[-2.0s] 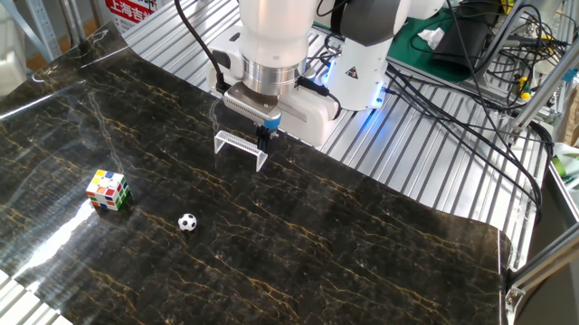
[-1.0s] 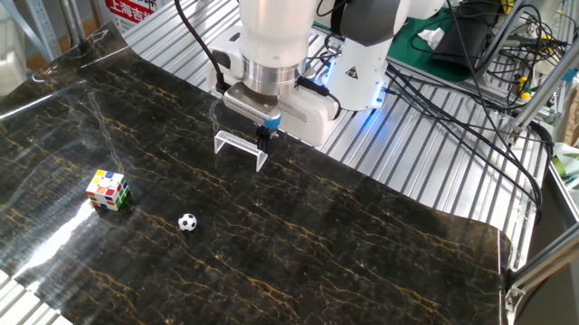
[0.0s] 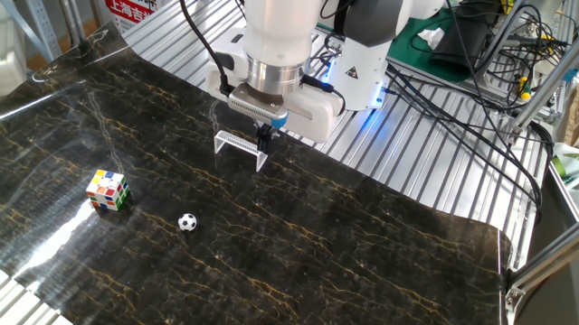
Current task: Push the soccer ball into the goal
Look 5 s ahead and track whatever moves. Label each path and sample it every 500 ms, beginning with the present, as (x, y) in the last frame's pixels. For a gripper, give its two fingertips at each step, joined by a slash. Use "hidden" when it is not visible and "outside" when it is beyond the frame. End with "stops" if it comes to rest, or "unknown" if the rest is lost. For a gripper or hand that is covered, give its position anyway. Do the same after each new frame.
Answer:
gripper: (263, 150)/(263, 150) (264, 150)/(264, 150) (264, 150)/(264, 150) (264, 150)/(264, 150) (265, 150)/(265, 150) (265, 150)/(265, 150) (265, 150)/(265, 150) (265, 150)/(265, 150) (266, 155)/(266, 155) (264, 168)/(264, 168) (246, 192)/(246, 192)

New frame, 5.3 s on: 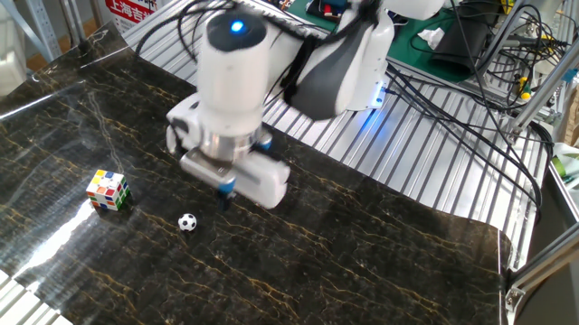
gripper: (227, 204)/(227, 204) (217, 215)/(217, 215) (218, 214)/(218, 214) (215, 220)/(215, 220) (201, 248)/(201, 248) (188, 251)/(188, 251) (180, 252)/(180, 252) (180, 251)/(180, 251) (179, 250)/(179, 250) (182, 242)/(182, 242) (179, 238)/(179, 238)

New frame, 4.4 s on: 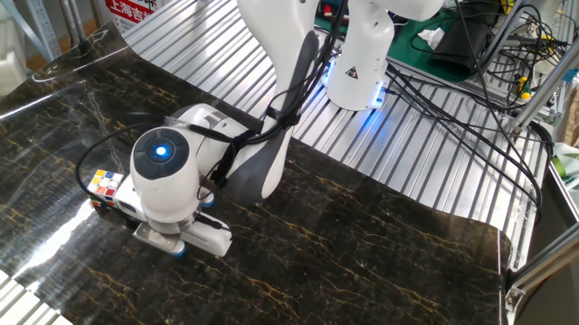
gripper: (180, 245)/(180, 245) (179, 240)/(179, 240) (181, 235)/(181, 235) (193, 218)/(193, 218) (196, 215)/(196, 215) (203, 209)/(203, 209) (205, 204)/(205, 204) (219, 210)/(219, 210) (225, 199)/(225, 199) (220, 195)/(220, 195) (221, 190)/(221, 190)

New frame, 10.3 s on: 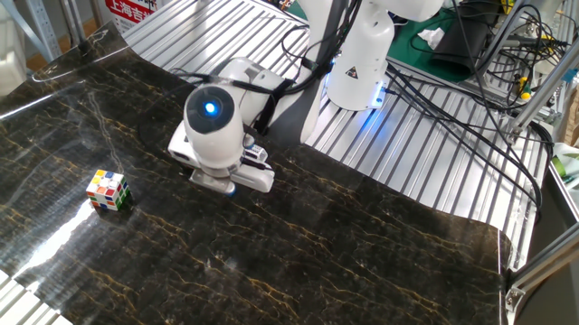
gripper: (227, 184)/(227, 184) (228, 181)/(228, 181) (225, 172)/(225, 172) (228, 172)/(228, 172) (230, 172)/(230, 172) (229, 171)/(229, 171) (229, 172)/(229, 172) (227, 172)/(227, 172) (226, 162)/(226, 162) (223, 157)/(223, 157) (224, 156)/(224, 156)

